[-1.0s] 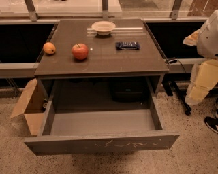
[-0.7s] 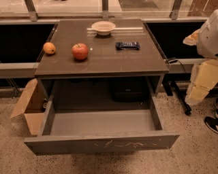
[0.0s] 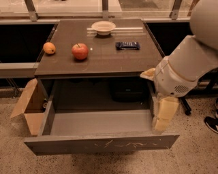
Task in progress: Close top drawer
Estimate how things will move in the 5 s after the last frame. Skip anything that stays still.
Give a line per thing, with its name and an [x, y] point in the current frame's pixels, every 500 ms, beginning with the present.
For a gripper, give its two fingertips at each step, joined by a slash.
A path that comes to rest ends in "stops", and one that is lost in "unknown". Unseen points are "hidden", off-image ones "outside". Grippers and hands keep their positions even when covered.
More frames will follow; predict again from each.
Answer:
gray top drawer: [102, 113] [102, 113] [102, 113] [102, 113] [102, 113] [102, 113] [102, 107] [102, 101] [102, 97] [102, 96] [101, 91]
robot gripper with yellow fingers: [141, 75]/[157, 132] [133, 94]/[145, 137] [126, 113]/[134, 143] [121, 132]/[125, 148] [120, 150]/[122, 154] [118, 150]/[123, 163] [120, 135]/[129, 169] [124, 124]/[133, 162] [127, 123]/[131, 143] [130, 123]/[132, 129] [132, 114]/[135, 130]

